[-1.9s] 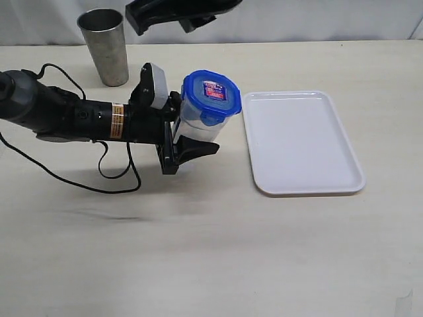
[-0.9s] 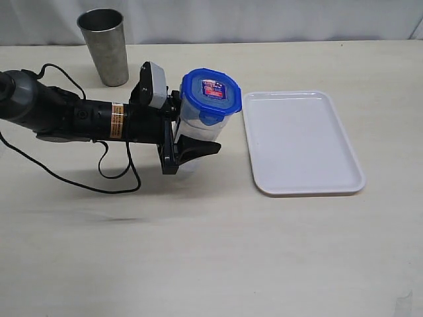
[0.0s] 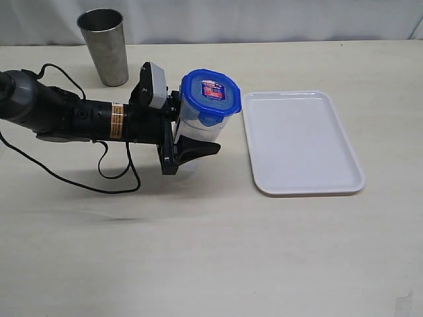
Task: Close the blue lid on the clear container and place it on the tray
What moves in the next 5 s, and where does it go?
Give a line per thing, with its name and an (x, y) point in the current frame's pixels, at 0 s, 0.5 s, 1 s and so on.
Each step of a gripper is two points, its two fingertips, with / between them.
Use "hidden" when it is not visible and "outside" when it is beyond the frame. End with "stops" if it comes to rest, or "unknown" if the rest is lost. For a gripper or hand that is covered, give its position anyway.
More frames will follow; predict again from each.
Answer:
clear container with blue lid: (203, 118) (203, 118) (203, 118) (203, 118) (203, 118) (203, 118) (203, 118) (203, 118) (204, 116) (206, 111) (208, 105)
robot's left gripper: (212, 115)/(220, 148) (213, 115)/(220, 149) (213, 116)/(220, 149) (213, 116)/(220, 149) (213, 116)/(220, 149) (213, 117)/(220, 150) (213, 117)/(220, 150) (213, 116)/(220, 150) (213, 116)/(220, 150) (212, 114)/(220, 147) (206, 105)/(220, 134)

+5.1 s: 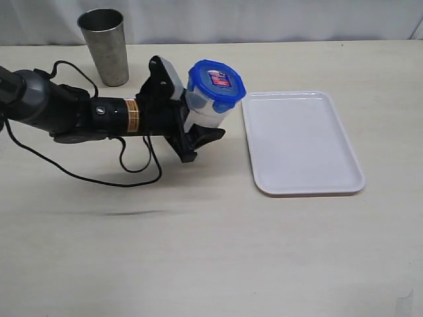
clear container with blue lid: (208, 104) (231, 94) (243, 99) (262, 97) (281, 96) (323, 129) (344, 66) (324, 92) (335, 111) (344, 117) (337, 106)
robot's left gripper: (209, 104)/(224, 134) (227, 84)/(239, 120) (241, 72)/(230, 112) (240, 50)/(219, 87) (291, 77)/(263, 112) (320, 102)/(315, 147) (347, 66)/(377, 98) (325, 85)/(355, 111) (353, 108)/(377, 143) (350, 106)/(375, 139) (338, 100)/(367, 129)

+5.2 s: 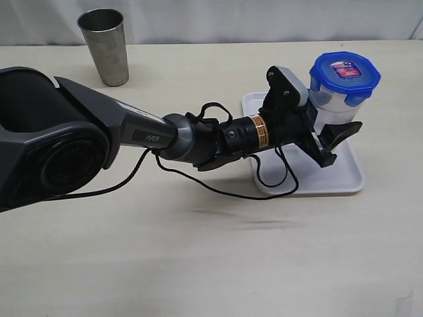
clear container with blue lid: (334, 102) (326, 98) (323, 102) (327, 114) (326, 116) (324, 118) (322, 119) (320, 118) (317, 118) stops
robot's left gripper: (336, 93)/(365, 122) (328, 88)/(356, 116) (324, 96)/(351, 124) (331, 106)/(356, 136) (327, 106)/(353, 134) (322, 101)/(356, 138) (317, 101)/(349, 140) (309, 105)/(337, 143) (300, 112)/(322, 150) (289, 121)/(305, 160) (276, 117)/(290, 154)

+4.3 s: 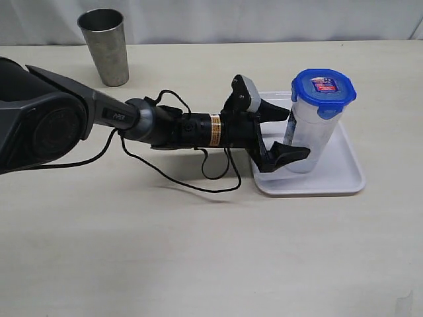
robot's left gripper: (291, 116)/(311, 153) (281, 123)/(295, 161) (270, 118)/(279, 145) (267, 122)/(267, 122) (177, 87)/(177, 87) (117, 63)/(117, 63) outside outside outside outside outside

